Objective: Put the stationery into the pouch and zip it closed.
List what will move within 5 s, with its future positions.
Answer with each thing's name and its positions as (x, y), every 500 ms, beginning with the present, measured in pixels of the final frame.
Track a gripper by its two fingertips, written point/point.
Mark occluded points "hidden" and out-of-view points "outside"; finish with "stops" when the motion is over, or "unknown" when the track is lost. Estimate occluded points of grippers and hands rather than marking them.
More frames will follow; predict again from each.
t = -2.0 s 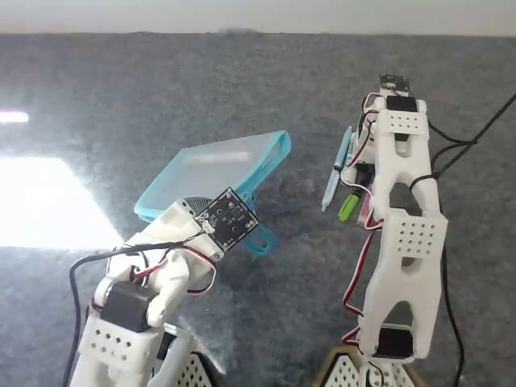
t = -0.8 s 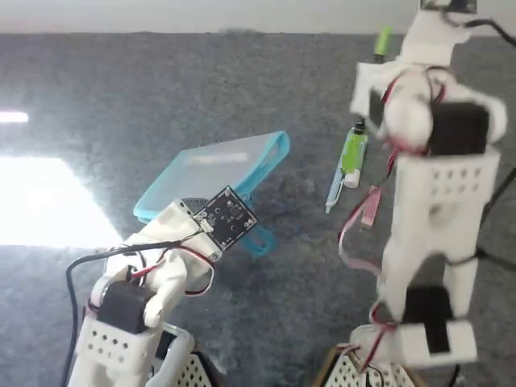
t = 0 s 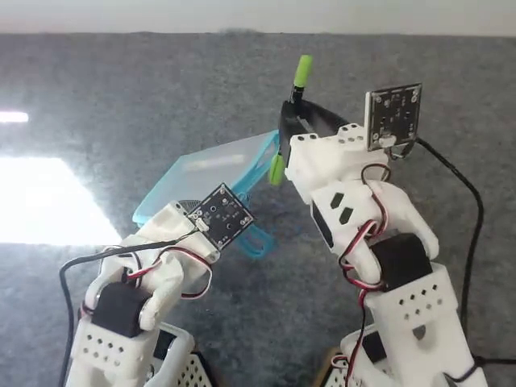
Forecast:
blue-edged mesh pouch: (210, 183) (209, 185) (210, 192) (210, 196) (206, 188) (203, 184) (200, 183) (189, 182) (183, 185) (193, 173) (202, 191)
green and black marker: (291, 120) (281, 97) (285, 86) (287, 80) (282, 83) (268, 100) (266, 109) (254, 113) (262, 103) (302, 91) (323, 96)
left gripper: (211, 203)/(217, 208) (211, 202)/(217, 207) (212, 197)/(218, 203) (214, 191)/(220, 196) (213, 176)/(221, 180) (212, 169)/(221, 173) (209, 168)/(218, 172) (199, 167)/(209, 170) (191, 170)/(201, 174) (192, 162)/(203, 165) (193, 191)/(206, 197)
right gripper: (287, 102)/(302, 100) (277, 77)/(294, 76) (280, 64)/(296, 62) (281, 58)/(296, 57) (277, 69)/(293, 68) (262, 92)/(279, 91) (260, 101)/(276, 98) (249, 112)/(262, 109) (258, 108)/(271, 104) (295, 96)/(308, 91) (315, 101)/(329, 95)

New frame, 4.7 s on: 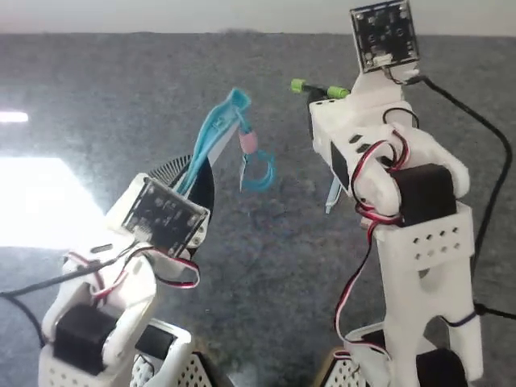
blue-edged mesh pouch: (198, 164) (204, 209) (198, 203) (201, 186) (221, 218) (222, 250) (215, 260) (213, 263) (211, 267) (210, 269) (208, 271)
green and black marker: (320, 90) (325, 100) (309, 117) (307, 136) hidden (395, 215) (377, 231) hidden hidden hidden hidden
left gripper: (193, 155)/(206, 158) (192, 215)/(205, 223) (187, 212)/(200, 221) (200, 191)/(213, 202) (240, 205)/(248, 216) (263, 228)/(266, 237) (265, 239)/(267, 247) (262, 245)/(262, 256) (259, 255)/(256, 270) (240, 248)/(241, 263) (201, 240)/(211, 248)
right gripper: (311, 94)/(324, 89) (317, 106)/(332, 99) (304, 123)/(321, 114) (301, 143)/(319, 132) (361, 179)/(372, 171) (388, 208)/(396, 201) (380, 218)/(405, 204) (362, 228)/(394, 212) (338, 242)/(362, 229) (324, 251)/(342, 241) (322, 254)/(336, 245)

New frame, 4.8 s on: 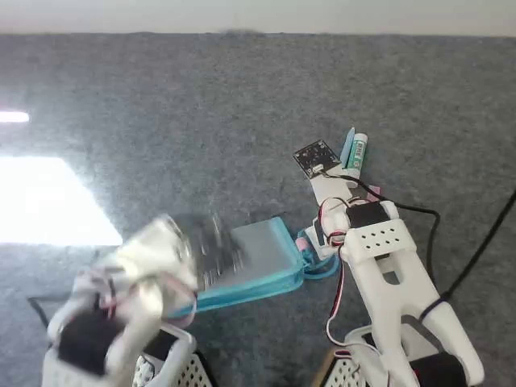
blue-edged mesh pouch: (210, 269) (205, 274) (200, 279) (198, 282) (199, 283) (204, 280) (215, 272) (218, 262) stops
white pen: hidden hidden hidden (176, 250) (177, 260) (184, 259) (200, 243) (198, 245) (198, 247) (198, 249) hidden
left gripper: (216, 230)/(224, 240) (180, 254)/(191, 259) (143, 279)/(157, 279) (121, 293)/(137, 290) (122, 293)/(138, 290) (135, 275)/(150, 272) (164, 231)/(178, 227) (159, 195)/(172, 190) (196, 190)/(210, 186) (262, 205)/(275, 203) (277, 218)/(289, 216)
right gripper: (325, 252)/(339, 244) (318, 256)/(331, 248) (312, 260)/(323, 253) (308, 263)/(318, 256) (308, 263)/(318, 256) (310, 261)/(321, 255) (316, 256)/(327, 250) (330, 244)/(340, 237) (350, 239)/(379, 226) (374, 239)/(434, 216) (378, 242)/(442, 218)

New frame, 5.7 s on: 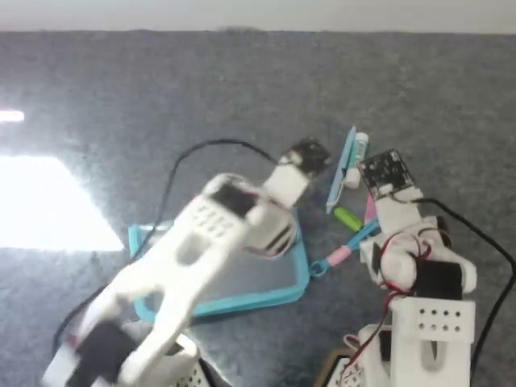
blue-edged mesh pouch: (218, 259) (218, 259) (218, 259) (218, 259) (218, 259) (244, 237) (255, 228) (255, 227) (255, 225) (256, 223) (262, 216)
white pen: hidden (198, 250) (198, 250) (198, 250) (198, 250) (230, 221) (244, 206) (245, 204) (246, 203) (246, 202) (255, 195)
left gripper: (279, 235)/(290, 234) (119, 244)/(133, 237) (110, 294)/(124, 289) (100, 319)/(113, 312) (124, 322)/(138, 317) (145, 270)/(159, 265) (146, 218)/(160, 215) (149, 209)/(163, 206) (163, 226)/(177, 224) (177, 243)/(190, 242) (197, 225)/(210, 223)
right gripper: (377, 245)/(437, 224) (364, 235)/(395, 223) (323, 238)/(352, 224) (322, 237)/(348, 224) (312, 255)/(333, 243) (308, 257)/(328, 245) (328, 247)/(351, 235) (340, 245)/(365, 232) (336, 252)/(361, 240) (331, 260)/(357, 248) (357, 257)/(383, 250)

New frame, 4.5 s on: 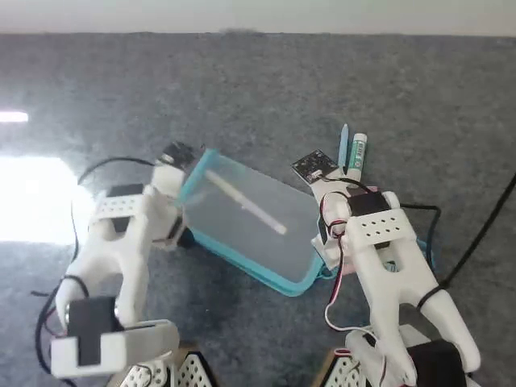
blue-edged mesh pouch: (256, 223) (262, 216) (268, 209) stops
white pen: (246, 202) (255, 195) (264, 188) (266, 186) (271, 183) stops
left gripper: (177, 243)/(190, 242) (197, 225)/(210, 223) (216, 207)/(229, 205) (270, 250)/(282, 248) (271, 245)/(284, 242) (258, 244)/(271, 241) (203, 202)/(217, 198) (206, 203)/(219, 199) (215, 206)/(229, 202) stops
right gripper: (331, 260)/(357, 248) (357, 257)/(383, 250) (383, 255)/(409, 252) (397, 267)/(420, 266) (387, 268)/(404, 263) (385, 264)/(396, 260) (377, 276)/(387, 270) (322, 289)/(331, 281) (356, 242)/(390, 214) (355, 260)/(401, 211) (344, 260)/(387, 200)

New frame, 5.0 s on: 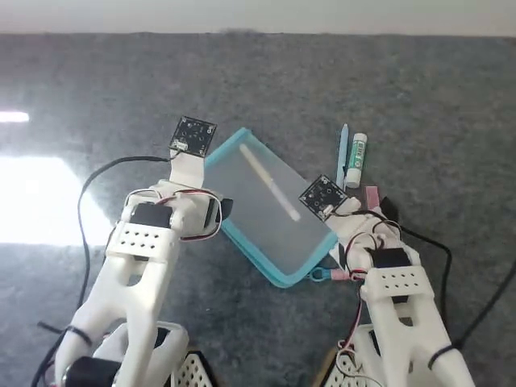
blue-edged mesh pouch: (269, 208) (266, 206) (263, 204) (256, 204) (253, 206) (249, 200) (251, 189) (258, 179) (289, 127) (437, 227) (437, 227)
white pen: (269, 183) (266, 181) (264, 178) (252, 181) (252, 180) (249, 176) (253, 166) (260, 157) hidden hidden hidden
left gripper: (218, 208)/(231, 206) (218, 209)/(231, 206) (218, 210)/(231, 207) (218, 210)/(231, 207) (218, 210)/(231, 207) (218, 210)/(231, 207) (217, 208)/(231, 206) (199, 202)/(213, 198) (177, 197)/(191, 192) (202, 198)/(215, 194) (211, 204)/(224, 201)
right gripper: (344, 260)/(387, 200) (343, 257)/(376, 187) (342, 255)/(364, 175) (324, 259)/(334, 179) (311, 257)/(307, 187) (310, 214)/(310, 177) (319, 198)/(322, 177) (324, 176)/(330, 165) (337, 139)/(343, 129) (453, 147)/(490, 119) (395, 171)/(422, 158)

